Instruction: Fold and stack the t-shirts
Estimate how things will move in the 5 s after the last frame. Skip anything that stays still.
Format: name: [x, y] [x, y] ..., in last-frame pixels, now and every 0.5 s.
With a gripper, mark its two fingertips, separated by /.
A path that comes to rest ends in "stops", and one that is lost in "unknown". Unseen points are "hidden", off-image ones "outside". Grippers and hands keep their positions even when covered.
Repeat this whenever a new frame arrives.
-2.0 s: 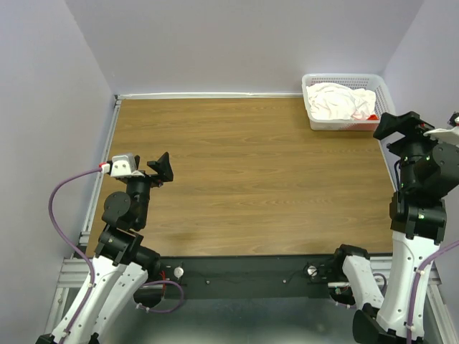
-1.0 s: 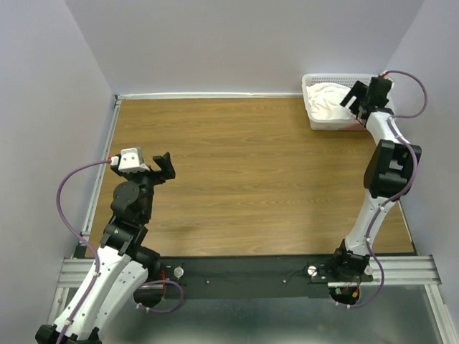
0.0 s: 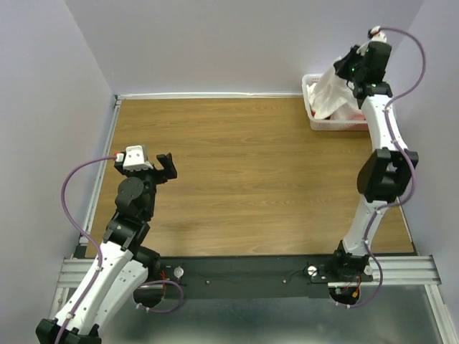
white t-shirt with black print: [337, 92] [336, 97] [321, 173] [294, 173] [282, 173] [282, 173] [283, 172] [275, 170] [256, 170] [252, 170] [252, 170]
robot's left gripper: [142, 156]/[168, 153] [149, 155]/[175, 154] [161, 157]/[186, 160] [171, 159]/[196, 162] [199, 160]/[221, 165] [206, 160]/[227, 165] [201, 163]/[223, 167] [191, 165]/[214, 166] [187, 166]/[210, 166] [209, 170]/[229, 171] [228, 176]/[245, 178]
robot's right gripper: [336, 64]/[336, 64] [397, 14]/[397, 14] [321, 113]/[321, 113] [245, 126]/[247, 126] [273, 142]/[287, 145] [269, 169]/[280, 173] [264, 167]/[267, 169] [220, 129]/[220, 129] [197, 139]/[206, 139] [274, 162]/[283, 164] [278, 168]/[286, 170]

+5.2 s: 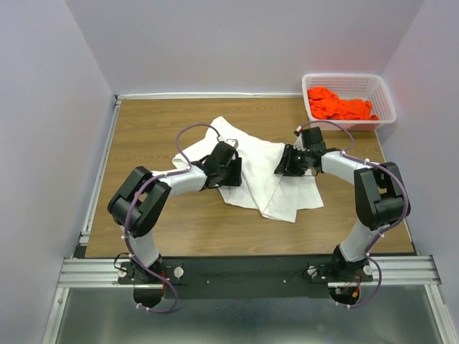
white t-shirt with black print: [252, 170] [245, 177] [242, 171] [240, 165] [237, 159] [233, 160] [222, 162] [222, 162] [225, 161] [230, 160] [233, 159]
robot's left gripper: [229, 181]/[240, 182] [219, 191]/[224, 191] [192, 192]/[197, 191] [185, 186]/[191, 186] [172, 147]/[182, 145] [157, 152]/[174, 147] [159, 178]/[174, 173] [175, 184]/[183, 181] [174, 171]/[179, 170] [147, 166]/[158, 163] [145, 156]/[160, 151]
robot's right gripper: [275, 172]/[282, 174] [274, 174]/[274, 174] [290, 111]/[290, 111] [289, 110]/[299, 112] [255, 197]/[261, 195] [210, 197]/[215, 196] [211, 185]/[219, 182] [261, 191]/[263, 190] [286, 182]/[288, 182] [311, 179]/[313, 180] [308, 171]/[318, 175]

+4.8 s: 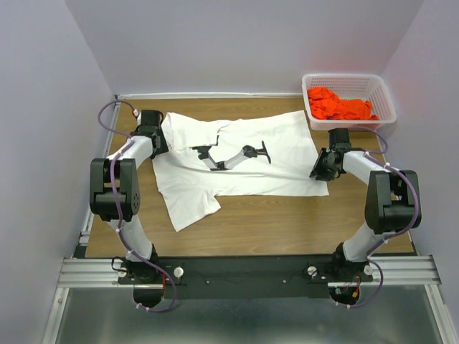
white t-shirt with black print: [233, 159] [233, 159] [233, 159] [230, 150] stops
robot's left gripper: [144, 155]/[159, 151] [159, 183]/[175, 178] [171, 192]/[180, 189] [159, 171]/[170, 166] [150, 180]/[164, 174] [153, 193]/[165, 188] [159, 187]/[162, 186] [161, 188]/[161, 188] [159, 181]/[159, 181] stops
robot's right gripper: [311, 176]/[316, 178] [297, 171]/[307, 174] [295, 178]/[305, 181] [291, 168]/[301, 171] [292, 168]/[305, 171] [295, 173]/[309, 177] [297, 174]/[311, 178] [306, 172]/[320, 178] [314, 177]/[325, 182] [313, 174]/[325, 179] [313, 174]/[322, 178]

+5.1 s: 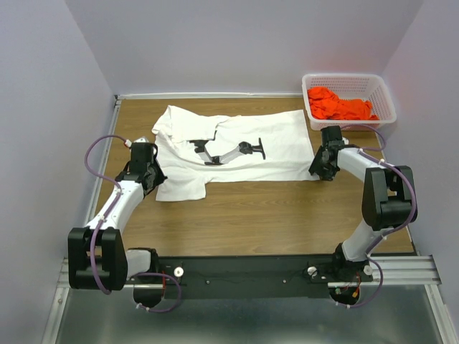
white t-shirt with black print: [229, 149] [229, 149] [229, 149] [226, 142] [214, 121] [204, 124] [218, 178] [233, 197] [236, 190] [236, 192] [236, 195]
robot's left gripper: [160, 178]/[160, 178] [160, 176]/[160, 176] [159, 175]/[159, 175] [158, 169]/[158, 169] [122, 96]/[122, 96] outside [78, 58]/[78, 58] [165, 122]/[165, 122] [170, 116]/[170, 116] [160, 122]/[160, 122] [162, 144]/[162, 144]
robot's right gripper: [313, 174]/[322, 179] [314, 176]/[321, 179] [314, 177]/[315, 178] [316, 179]/[316, 179] [334, 103]/[334, 103] [405, 70]/[405, 70] [365, 80]/[365, 80] [313, 136]/[313, 136] [315, 130]/[315, 130] [321, 128]/[321, 128] [321, 138]/[321, 138]

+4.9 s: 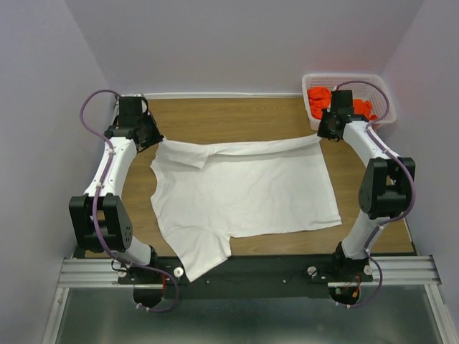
robot's left gripper: [161, 139]/[161, 139] [164, 159]/[164, 159] [166, 168]/[166, 168] [165, 163]/[165, 163] [168, 168]/[168, 168] [170, 150]/[170, 150] [172, 137]/[172, 137] [178, 141]/[178, 141] stops
robot's right gripper: [321, 135]/[321, 135] [322, 150]/[322, 150] [322, 158]/[322, 158] [324, 157]/[324, 157] [321, 158]/[327, 159] [263, 142]/[270, 140] [208, 174]/[212, 171] [198, 171]/[202, 167] [201, 172]/[204, 169] [204, 169]/[207, 165] [206, 167]/[206, 167]

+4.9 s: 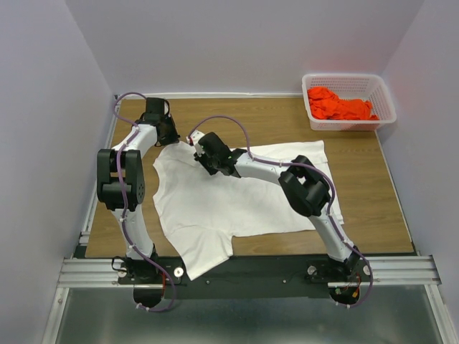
robot's left gripper: [178, 141]/[178, 141] [178, 141]/[178, 141] [173, 145]/[173, 145] [172, 163]/[172, 163] [173, 185]/[173, 185] [172, 187]/[172, 187] [171, 183]/[171, 183] [174, 199]/[174, 199] [158, 178]/[169, 169] [162, 172]/[166, 170] [159, 164]/[159, 164]
robot's right gripper: [205, 168]/[207, 166] [207, 167]/[207, 167] [212, 162]/[212, 162] [219, 177]/[219, 177] [220, 183]/[220, 183] [223, 189]/[223, 189] [226, 188]/[226, 188] [227, 189]/[227, 189] [245, 163]/[255, 157] [303, 146]/[311, 149] [317, 151]/[322, 155]

